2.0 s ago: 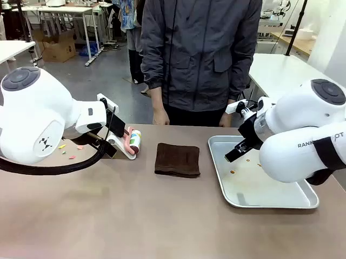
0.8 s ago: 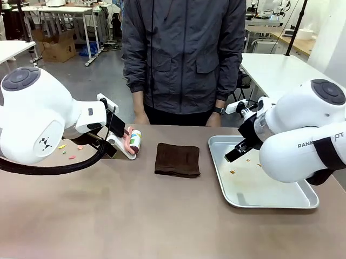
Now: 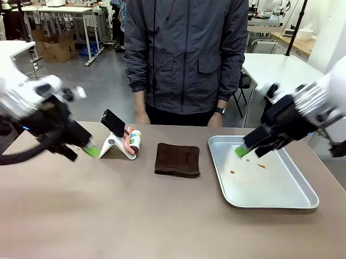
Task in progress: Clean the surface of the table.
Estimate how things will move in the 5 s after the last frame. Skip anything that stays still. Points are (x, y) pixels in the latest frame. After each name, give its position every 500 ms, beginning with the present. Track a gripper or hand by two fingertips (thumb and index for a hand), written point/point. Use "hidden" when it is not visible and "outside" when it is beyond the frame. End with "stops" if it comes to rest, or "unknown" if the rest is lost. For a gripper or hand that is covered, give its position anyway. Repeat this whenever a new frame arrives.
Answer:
robot's left gripper: (97, 157)/(79, 160) (21, 108)/(20, 128) (4, 101)/(8, 128) (4, 101)/(8, 128) (15, 99)/(15, 125) (72, 100)/(59, 119) (104, 114)/(86, 129) (112, 117)/(94, 131) (110, 116)/(93, 130) (112, 116)/(95, 130) (119, 115)/(103, 130)
robot's right gripper: (255, 156)/(237, 154) (306, 116)/(297, 95) outside outside (345, 120)/(339, 97) (274, 118)/(258, 106) (226, 131)/(206, 120) (215, 152)/(194, 143) (215, 152)/(194, 144) (212, 154)/(191, 146) (199, 158)/(177, 151)

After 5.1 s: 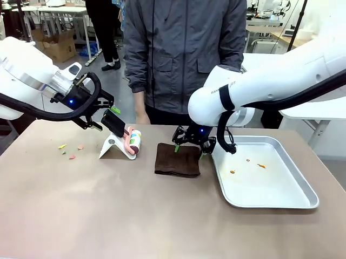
pink lint roller with black handle: (124, 133) (124, 133) (124, 133) (124, 133) (125, 131) (127, 127) (113, 121) (69, 122) (35, 123) (10, 122) (5, 119)
brown cloth: (177, 160) (177, 160) (177, 160) (177, 160) (177, 160) (177, 155) (183, 150) (213, 153) (263, 147) (317, 134) (338, 136)
robot's left gripper: (120, 115)/(104, 129) (121, 116)/(105, 130) (118, 124)/(116, 126) (119, 124)/(117, 126) (120, 123)/(116, 126) (123, 117)/(120, 121) (111, 112)/(108, 116) (54, 110)/(53, 116) (22, 117)/(24, 123) outside outside
robot's right gripper: (198, 158)/(177, 151) (199, 162)/(177, 156) (191, 163)/(184, 161) (189, 162)/(186, 161) (188, 162)/(186, 161) (183, 154)/(182, 153) (181, 133)/(180, 132) (217, 150)/(216, 149) (266, 129)/(265, 128) (332, 123)/(332, 122) outside

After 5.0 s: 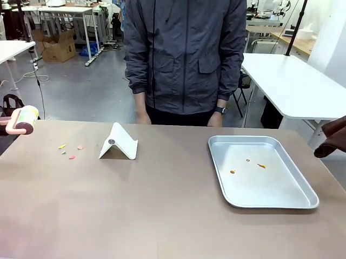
brown cloth: (338, 136) (339, 135) (339, 135) (339, 135) (339, 135) (319, 132) (300, 137) (286, 151) (275, 159) (263, 163) (250, 168)
hand on the left: (150, 127)/(146, 134) (150, 127)/(146, 133) (150, 126)/(145, 133) (149, 126)/(145, 133) (149, 126)/(145, 133) (149, 127)/(145, 133) (149, 128)/(145, 134) (148, 128)/(144, 134) (145, 128)/(141, 134) (139, 128)/(135, 135) (134, 129)/(130, 135)
hand on the right: (208, 128)/(212, 134) (208, 127)/(212, 134) (204, 126)/(209, 131) (213, 122)/(224, 132) (222, 119)/(240, 133) (222, 119)/(240, 133) (221, 119)/(239, 133) (220, 120)/(238, 134) (217, 120)/(233, 133) (211, 122)/(222, 131) (206, 124)/(211, 130)
robot's right gripper: outside outside outside outside outside (338, 122)/(338, 120) (306, 126)/(305, 126) (291, 143)/(289, 143) (272, 154)/(271, 154) (248, 157)/(247, 157) (236, 168)/(236, 168)

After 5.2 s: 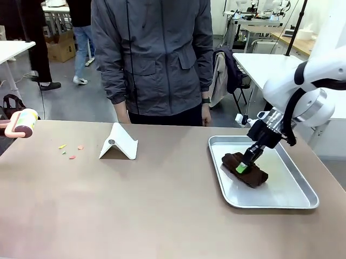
pink lint roller with black handle: (4, 121) (4, 121) (4, 121) (4, 121) (4, 121) (4, 121) (4, 121) (4, 121) (4, 121) (4, 123) (9, 130)
brown cloth: (245, 169) (247, 167) (248, 165) (252, 161) (257, 152) (279, 134) (298, 126) stops
hand on the left: (131, 129)/(128, 135) (131, 129)/(127, 135) (130, 129)/(126, 135) (143, 128)/(138, 135) (151, 127)/(147, 134) (154, 126)/(150, 133) (154, 126)/(149, 133) (152, 126)/(148, 132) stops
hand on the right: (203, 125)/(207, 129) (205, 126)/(209, 130) (207, 126)/(211, 131) (210, 127)/(214, 133) (215, 128)/(219, 134) (216, 127)/(220, 134) (214, 127)/(218, 133) (212, 127)/(217, 133) stops
robot's right gripper: (238, 171)/(238, 171) (242, 179)/(242, 179) (243, 163)/(242, 163) (249, 157)/(248, 157) (257, 150)/(255, 150) (285, 118)/(285, 117) (311, 109)/(311, 107) stops

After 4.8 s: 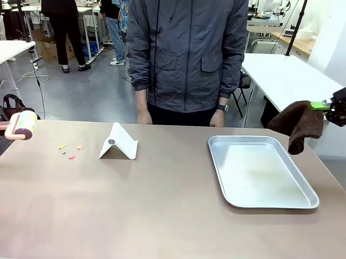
pink lint roller with black handle: (4, 124) (16, 138) (28, 146) (35, 147) (49, 144) (64, 141) (64, 111) (19, 107) (4, 140) (4, 136) (27, 127)
brown cloth: (297, 125) (297, 125) (297, 125) (297, 125) (297, 125) (297, 125) (297, 125) (297, 125) (297, 125) (297, 125) (273, 123)
yellow paper scrap: (62, 146) (62, 146) (62, 146) (62, 146) (69, 143) (80, 137) (83, 100) (52, 94) (32, 129) (32, 125) (59, 120)
robot's left gripper: outside outside (12, 139)/(9, 144) (20, 140)/(17, 145) (38, 138)/(34, 142) (56, 134)/(53, 138) (54, 107)/(54, 112) outside outside outside outside

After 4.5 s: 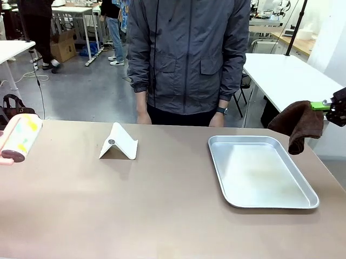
pink lint roller with black handle: (4, 136) (27, 127) (50, 119) (75, 113) (108, 118) (130, 124) (136, 132) (138, 134) (135, 133) (132, 132) (130, 133)
brown cloth: (297, 125) (273, 123) (248, 122) (224, 125) (204, 147) (192, 161) (194, 163) stops
yellow paper scrap: (32, 125) (59, 120) (87, 115) (112, 112) (132, 119) (146, 125) (150, 133) (151, 135) (147, 134) (142, 133) (140, 134)
robot's left gripper: outside outside outside (71, 98)/(69, 104) (109, 105)/(103, 107) (130, 115)/(124, 116) (135, 122)/(129, 123) (136, 122)/(130, 124) (134, 122)/(128, 124) (130, 121)/(125, 123) (128, 123)/(123, 124)
robot's right gripper: (310, 109)/(311, 107) (310, 109)/(311, 107) (297, 106)/(297, 105) (219, 112)/(218, 111) (193, 143)/(192, 143) (198, 159)/(196, 159) (199, 160)/(198, 160) (199, 160)/(198, 160) (198, 165)/(197, 165) stops

